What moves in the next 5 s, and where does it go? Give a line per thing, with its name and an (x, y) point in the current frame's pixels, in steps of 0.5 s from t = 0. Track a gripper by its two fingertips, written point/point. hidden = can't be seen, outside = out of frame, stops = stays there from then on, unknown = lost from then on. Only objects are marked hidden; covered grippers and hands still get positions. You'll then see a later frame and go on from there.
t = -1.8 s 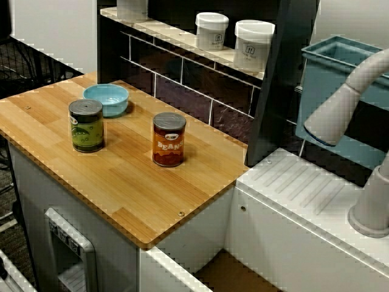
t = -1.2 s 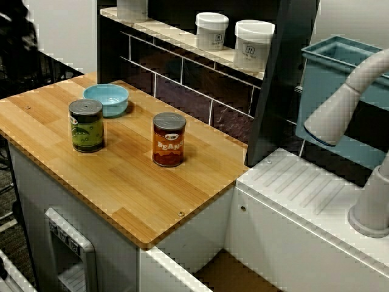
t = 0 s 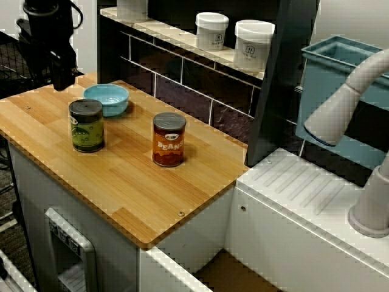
green can: (86, 125) (89, 127) (101, 133) (112, 134) (112, 134) (112, 134) (112, 134) (113, 136) (115, 144) (121, 152) (125, 161)
black gripper: (61, 89)/(41, 74) (66, 103)/(46, 86) (70, 117)/(49, 99) (85, 127)/(61, 109) (80, 119)/(64, 101) (70, 112)/(71, 95) (61, 105)/(78, 89) (78, 119)/(97, 104) (84, 142)/(105, 124) (91, 144)/(110, 127) (95, 145)/(109, 131)

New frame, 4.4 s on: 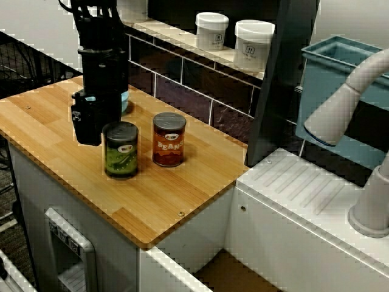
green can: (120, 150) (124, 159) (128, 163) stops
black gripper: (90, 144)/(110, 127) (95, 145)/(109, 131) (95, 147)/(106, 131) (80, 143)/(89, 126) (76, 156)/(85, 134) (84, 165)/(87, 139) (97, 162)/(94, 137) (112, 159)/(102, 134) (109, 153)/(102, 128) (88, 151)/(94, 126) (84, 158)/(95, 130)

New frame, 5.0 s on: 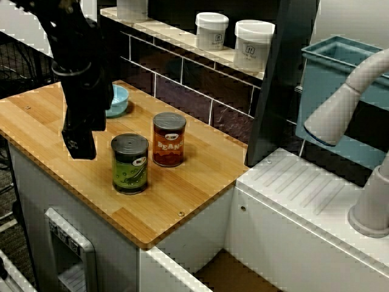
green can: (130, 164) (134, 164) (146, 170) (150, 172) (151, 173) (151, 173) (151, 173) (166, 177) (186, 179) (162, 185) (159, 184)
black gripper: (84, 158)/(95, 130) (102, 164)/(110, 135) (123, 169)/(131, 141) (143, 165)/(142, 139) (130, 157)/(127, 132) (113, 161)/(114, 135) (119, 178)/(121, 147) (139, 191)/(139, 157) (167, 196)/(160, 162) (162, 177)/(152, 152) (126, 144)/(118, 123)

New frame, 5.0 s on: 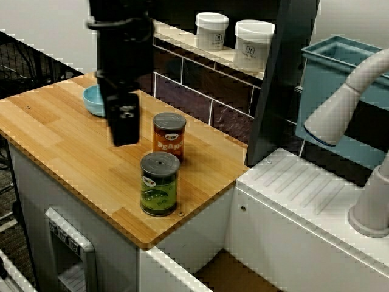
green can: (159, 184) (159, 184) (159, 184) (165, 183) (186, 193) hidden hidden hidden hidden hidden hidden
black gripper: (126, 144)/(118, 123) (96, 163)/(93, 137) (112, 179)/(108, 150) (138, 191)/(133, 162) (170, 199)/(162, 170) (183, 198)/(172, 169) (173, 176)/(158, 149) (174, 151)/(155, 124) (191, 139)/(172, 112) (204, 131)/(186, 106) (207, 129)/(192, 105)

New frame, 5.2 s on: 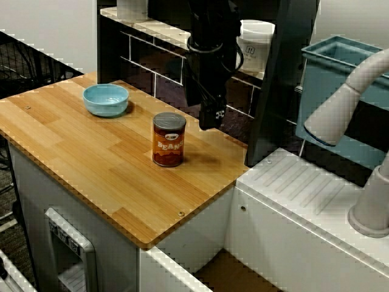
orange can of beans: (168, 139) (168, 139) (166, 139) (152, 143) (135, 145) (135, 145) (135, 145) (135, 145) (135, 145) (135, 145) (139, 147)
black gripper: (208, 128)/(194, 105) (205, 127)/(190, 104) (192, 137)/(176, 113) (177, 143)/(160, 118) (157, 136)/(140, 113) (135, 126)/(130, 105) (114, 116)/(119, 96) (91, 112)/(109, 94) (91, 119)/(110, 101) (96, 131)/(116, 112) (109, 146)/(129, 124)

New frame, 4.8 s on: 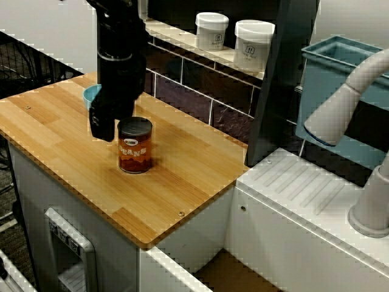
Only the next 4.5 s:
orange can of beans: (135, 145) (145, 151) (153, 156) (156, 160) (160, 163) (161, 165) (161, 165) (163, 166) (172, 173) (193, 181)
black gripper: (104, 140)/(123, 119) (117, 154)/(137, 130) (122, 160)/(140, 135) (114, 153)/(129, 130) (106, 146)/(118, 125) (98, 142)/(95, 118) (103, 140)/(77, 117) (125, 141)/(93, 123) (141, 160)/(109, 141) (160, 169)/(126, 151)

